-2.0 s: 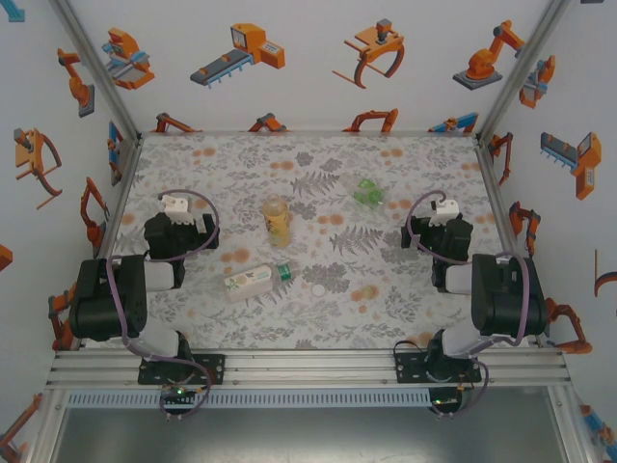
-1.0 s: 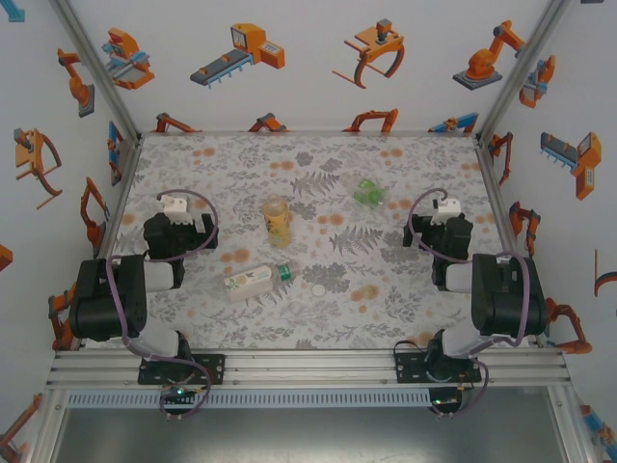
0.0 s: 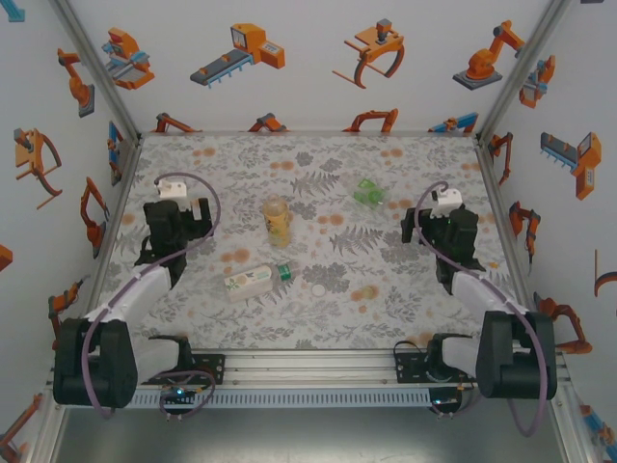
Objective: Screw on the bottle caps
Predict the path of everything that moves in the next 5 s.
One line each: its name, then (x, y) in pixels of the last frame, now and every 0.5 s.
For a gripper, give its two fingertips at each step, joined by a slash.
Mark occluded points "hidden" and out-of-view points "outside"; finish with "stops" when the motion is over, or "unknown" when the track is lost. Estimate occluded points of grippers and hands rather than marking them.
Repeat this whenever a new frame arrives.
clear bottle with green label: (367, 193) (367, 193) (367, 193) (367, 193) (367, 193) (367, 193) (367, 194) (364, 197) (370, 203) (357, 206) (344, 209)
robot's left gripper: (170, 205)/(205, 203) (156, 193)/(191, 183) (158, 215)/(193, 208) (161, 217)/(196, 210) (161, 217)/(195, 210) (164, 218)/(198, 211) (165, 218)/(199, 211) (168, 216)/(201, 211) (180, 211)/(211, 208) (203, 190)/(229, 193) (263, 192)/(278, 210)
robot's right gripper: (407, 209)/(437, 207) (392, 196)/(418, 189) (367, 197)/(388, 183) (354, 195)/(373, 179) (348, 183)/(365, 166) (345, 190)/(360, 176) (343, 191)/(354, 180) (342, 191)/(352, 182) (343, 192)/(356, 183) (343, 201)/(357, 193) (336, 193)/(346, 183)

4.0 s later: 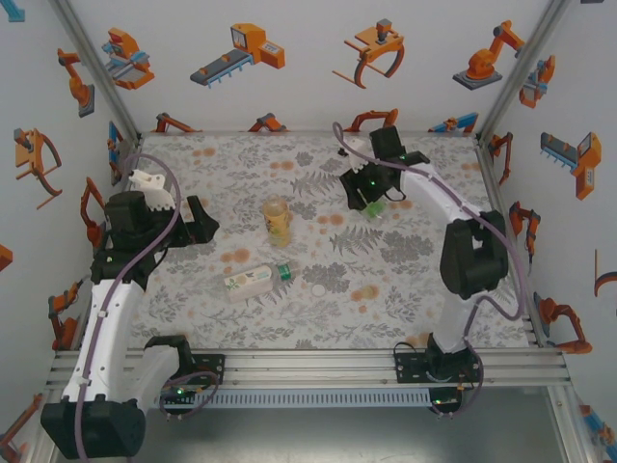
clear bottle with green label: (370, 203) (357, 206) (344, 209) (335, 215) (327, 220) (322, 222) (320, 223) (308, 224) (290, 227) (272, 230) (264, 234)
robot's left gripper: (180, 211)/(212, 208) (203, 190)/(229, 193) (264, 192)/(279, 211) (304, 207)/(308, 245) (318, 206)/(320, 246) (331, 208)/(332, 240) (332, 213)/(332, 238) (329, 217)/(329, 240) (304, 215)/(307, 239) (271, 218)/(277, 241) (269, 230)/(275, 252)
robot's right gripper: (343, 193)/(356, 183) (343, 201)/(357, 192) (337, 193)/(346, 183) (335, 206)/(335, 186) (332, 211)/(327, 189) (325, 216)/(321, 192) (322, 217)/(319, 194) (320, 219)/(318, 196) (331, 227)/(332, 191) (329, 217)/(344, 200) (333, 240)/(352, 233)

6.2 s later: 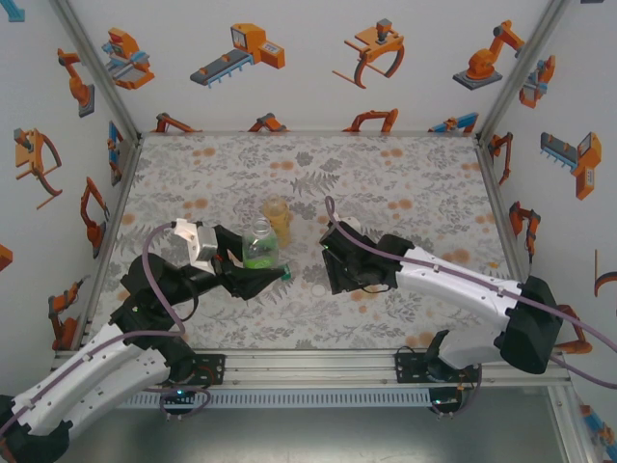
clear bottle with green label: (260, 247) (256, 254) (243, 261) (234, 265) (227, 268) (226, 268) (226, 268) stops
robot's left gripper: (268, 239)/(274, 260) (263, 244)/(269, 267) (255, 250)/(261, 272) (235, 256)/(242, 279) stops
robot's right gripper: (330, 270)/(347, 266) (319, 280)/(336, 276) (294, 282)/(309, 276) (280, 284)/(295, 278) (280, 291)/(294, 285) (278, 295)/(292, 288) stops

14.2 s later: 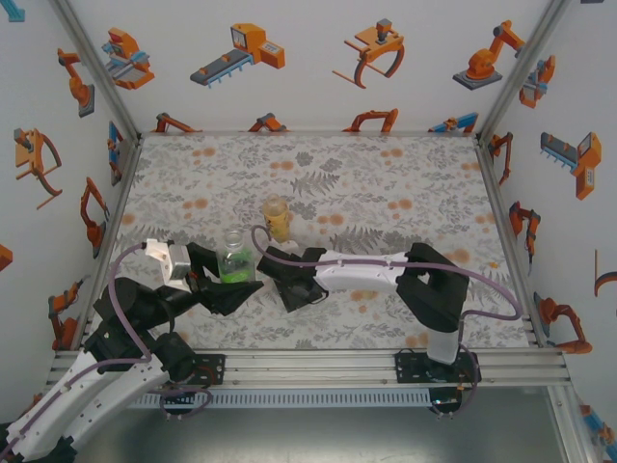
clear bottle with green label: (236, 259) (236, 259) (234, 259) (234, 259) (234, 259) (247, 255) (260, 251) (274, 248) (281, 248) stops
robot's left gripper: (242, 252)/(249, 272) (242, 252)/(249, 272) (241, 252)/(248, 272) (241, 252)/(248, 272) (240, 252)/(247, 272) (245, 248)/(252, 267) (264, 246)/(273, 261) (276, 247)/(286, 261) (286, 247)/(295, 260) stops
robot's right gripper: (287, 292)/(301, 287) (289, 290)/(302, 284) (289, 289)/(303, 283) (291, 291)/(304, 285) (305, 294)/(306, 294) (334, 262)/(334, 262) (342, 248)/(344, 248) (338, 245)/(350, 244) (340, 247)/(355, 246) stops

